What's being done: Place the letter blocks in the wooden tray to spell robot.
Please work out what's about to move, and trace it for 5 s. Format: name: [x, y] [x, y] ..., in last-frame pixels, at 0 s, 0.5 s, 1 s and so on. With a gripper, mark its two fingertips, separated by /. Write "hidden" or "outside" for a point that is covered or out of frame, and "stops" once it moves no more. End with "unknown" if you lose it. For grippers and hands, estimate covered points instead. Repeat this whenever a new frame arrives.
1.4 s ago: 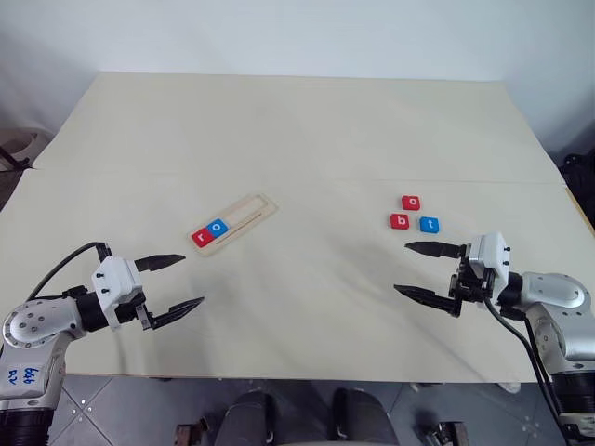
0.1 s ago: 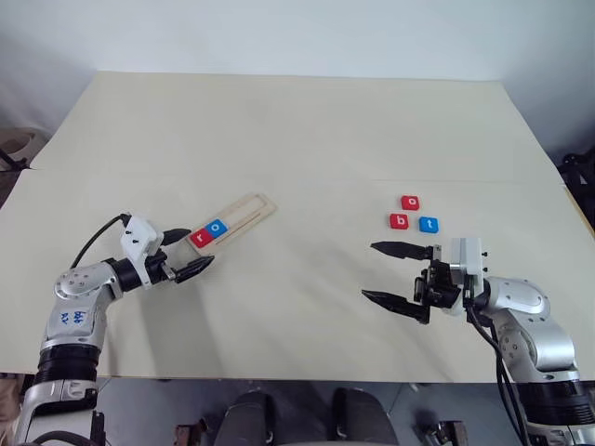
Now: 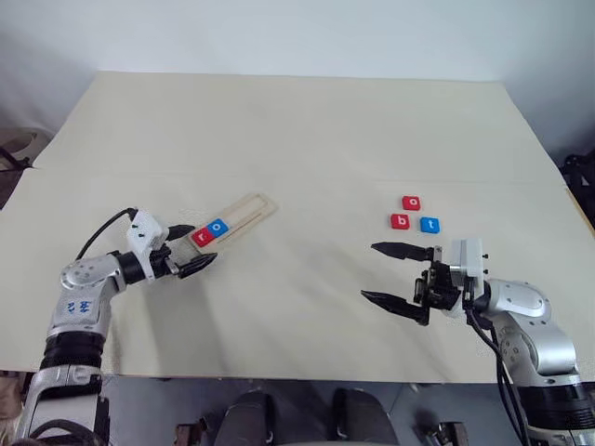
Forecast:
wooden tray: [232, 224] [265, 239] [298, 253] [322, 263] [327, 263] [329, 263] [330, 263] [331, 263] [331, 263] [329, 262] [326, 262]
red letter r block: [203, 237] [236, 246] [269, 255] [292, 259] [297, 258] [301, 257] [301, 257] [301, 257] [301, 257] [299, 257] [296, 257]
blue letter o block: [218, 228] [252, 240] [287, 252] [311, 259] [316, 259] [321, 258] [321, 258] [321, 258] [321, 258] [318, 258] [316, 258]
left gripper: [196, 227]/[218, 254] [229, 234]/[243, 264] [261, 241]/[267, 275] [283, 243]/[284, 278] [279, 237]/[282, 274] [264, 233]/[271, 272] [256, 234]/[267, 273] [249, 235]/[263, 274] stops
right gripper: [370, 245]/[360, 292] [396, 258]/[381, 303] [422, 272]/[403, 313] [452, 285]/[429, 324] [474, 286]/[444, 320] [495, 283]/[456, 308] [479, 254]/[441, 270] [464, 225]/[426, 233] [453, 218]/[416, 224] [443, 222]/[407, 227] [412, 222]/[382, 224]

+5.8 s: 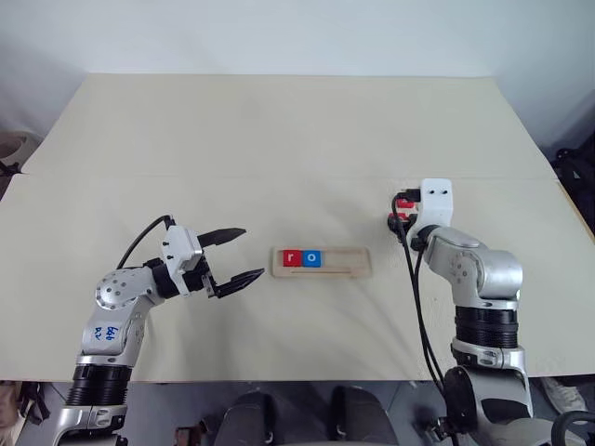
red letter b block: [398, 219] [419, 258] [416, 269] [417, 270] [417, 270] [396, 259] [371, 259] [346, 259] [336, 259] [332, 259] [326, 259]
left gripper: [246, 230]/[265, 269] [256, 232]/[270, 272] [256, 232]/[271, 271] [256, 238]/[269, 280] [264, 248]/[271, 297] [266, 251]/[271, 301] [262, 248]/[271, 296] [259, 245]/[271, 291] [258, 243]/[271, 288] stops
right gripper: [405, 216]/[390, 220] [429, 254]/[410, 256] [433, 257]/[404, 265] [423, 251]/[413, 284] [411, 253]/[410, 282] [392, 250]/[391, 269] [370, 243]/[370, 269] [347, 237]/[349, 269] [348, 248]/[348, 262] [342, 256]/[342, 259] [334, 257]/[334, 260]

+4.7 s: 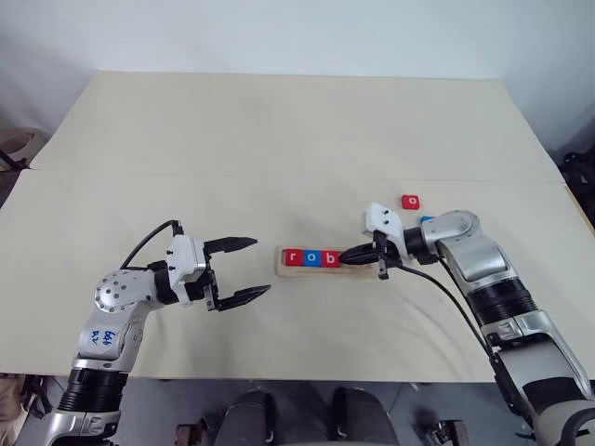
red letter o block: [410, 202] [411, 203] [415, 203] [414, 203] [413, 203] [412, 203] [411, 202] [409, 202] [410, 205] [410, 223] [408, 244]
left gripper: [258, 241]/[271, 286] [258, 241]/[272, 285] [262, 239]/[276, 283] [266, 235]/[279, 278] [267, 234]/[280, 278] [267, 233]/[281, 277] [270, 232]/[284, 276] [269, 231]/[284, 274] [274, 230]/[287, 274] stops
right gripper: [338, 256]/[338, 259] [332, 257]/[332, 260] [420, 259]/[400, 278] [465, 260]/[433, 280] [456, 240]/[424, 254] [446, 221]/[415, 228] [432, 206]/[400, 211] [418, 200]/[395, 205] [417, 202]/[400, 205] [416, 213]/[402, 226] [414, 226]/[402, 251]

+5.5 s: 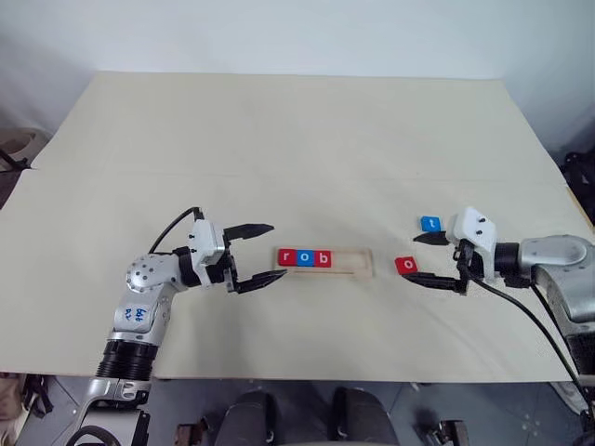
red letter o block: [406, 266] [386, 261] [359, 255] [341, 256] stops
left gripper: [274, 228]/[287, 270] [275, 232]/[287, 277] [274, 238]/[285, 284] [274, 242]/[284, 287] [272, 242]/[284, 287] [272, 242]/[284, 287] [273, 240]/[284, 285] [274, 236]/[286, 281] stops
right gripper: [413, 240]/[402, 276] [390, 242]/[385, 273] [362, 242]/[359, 266] [344, 246]/[342, 267] [348, 244]/[348, 270] [358, 244]/[357, 264] [356, 256]/[356, 259] [373, 257]/[373, 260] [401, 248]/[393, 252] [428, 236]/[409, 240] [456, 224]/[426, 229]

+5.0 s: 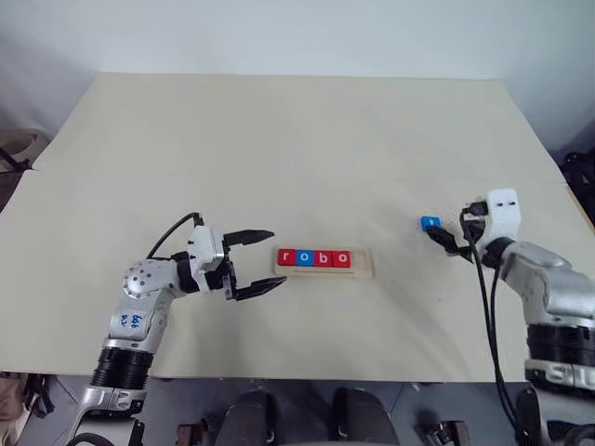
blue letter t block: [430, 224] [432, 226] [427, 233] [413, 253] [409, 262] [408, 261] [393, 257] [371, 255] [362, 258] stops
left gripper: [275, 233]/[287, 278] [274, 233]/[286, 277] [275, 233]/[287, 278] [278, 236]/[288, 281] [279, 237]/[289, 283] [278, 241]/[288, 288] [277, 243]/[287, 290] [276, 243]/[287, 289] stops
right gripper: [456, 224]/[426, 229] [444, 221]/[422, 224] [437, 230]/[419, 235] [437, 242]/[411, 252] [422, 235]/[408, 263] [408, 240]/[406, 270] [391, 247]/[391, 268] [370, 246]/[370, 265] [357, 241]/[359, 273] [372, 251]/[373, 260] [369, 257]/[369, 260]

